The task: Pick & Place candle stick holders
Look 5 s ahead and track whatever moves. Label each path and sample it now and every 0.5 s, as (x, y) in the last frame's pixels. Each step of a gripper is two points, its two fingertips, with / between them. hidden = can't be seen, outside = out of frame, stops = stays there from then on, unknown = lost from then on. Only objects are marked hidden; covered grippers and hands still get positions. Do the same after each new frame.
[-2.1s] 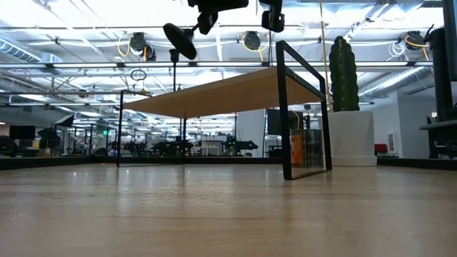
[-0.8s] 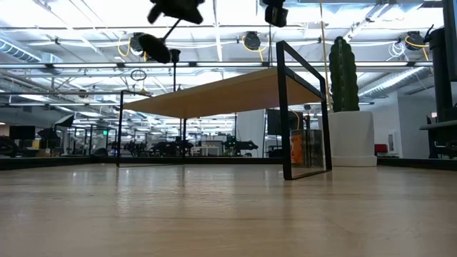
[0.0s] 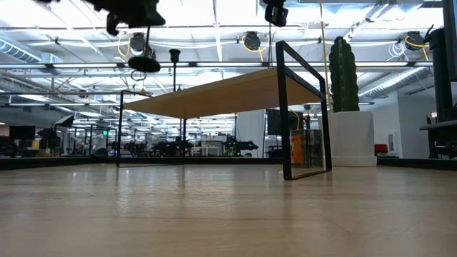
black candlestick holder: (146, 36) (147, 54) (151, 63) (153, 67) (154, 69) (154, 69) (154, 69) stops
robot's left gripper: (164, 22)/(165, 21) (164, 41)/(165, 40) (166, 52)/(167, 51) (168, 59)/(169, 58) (171, 63)/(172, 62) (170, 62)/(171, 62) (170, 63)/(171, 63) (166, 69)/(170, 68) (165, 68)/(169, 67) (165, 75)/(169, 73) (156, 74)/(161, 72)

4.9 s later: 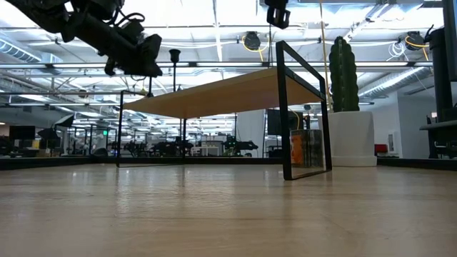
robot's left gripper: (159, 75)/(163, 73) (156, 71)/(160, 69) (155, 74)/(159, 72) (153, 75)/(158, 73) (153, 75)/(158, 72) (148, 78)/(160, 72) (147, 74)/(158, 67) (135, 73)/(140, 58) (131, 48)/(132, 27) (128, 47)/(131, 27) (109, 36)/(106, 15)
robot's right gripper: outside outside outside outside outside outside outside outside/(277, 3) outside outside outside

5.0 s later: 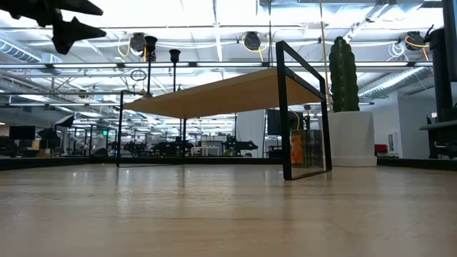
robot's left gripper: (108, 35)/(104, 15) (90, 34)/(81, 12) (85, 38)/(75, 16) (83, 37)/(71, 14) (83, 37)/(72, 14) (83, 38)/(71, 15) (83, 38)/(71, 15) (83, 38)/(72, 15) (82, 38)/(72, 14) (84, 37)/(75, 12) (111, 13)/outside

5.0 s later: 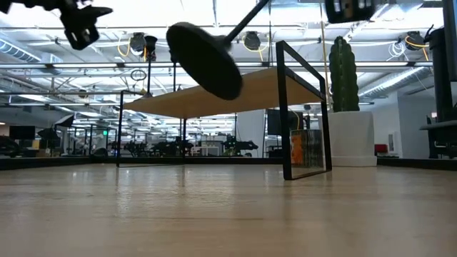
black candlestick holder: (239, 30) (212, 16) (187, 3) (181, 1) (173, 1) (150, 0) hidden hidden hidden hidden hidden
robot's left gripper: (111, 13)/outside outside outside outside outside outside outside outside outside outside outside

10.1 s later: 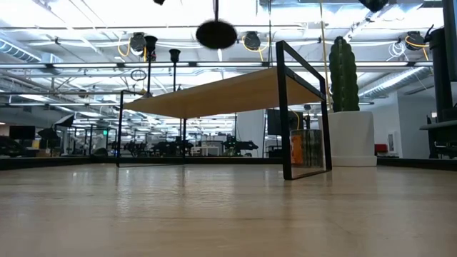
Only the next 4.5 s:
black candlestick holder: (216, 9) (198, 37) (187, 54) (183, 59) (182, 61) (183, 62) stops
robot's left gripper: outside (204, 20)/(206, 19) (189, 35)/(191, 35) (182, 40)/(185, 40) (186, 50)/(188, 50) (184, 53)/(186, 52) (183, 54)/(187, 54) (184, 52)/(189, 52) (185, 52)/(190, 52) (182, 50)/(193, 50)

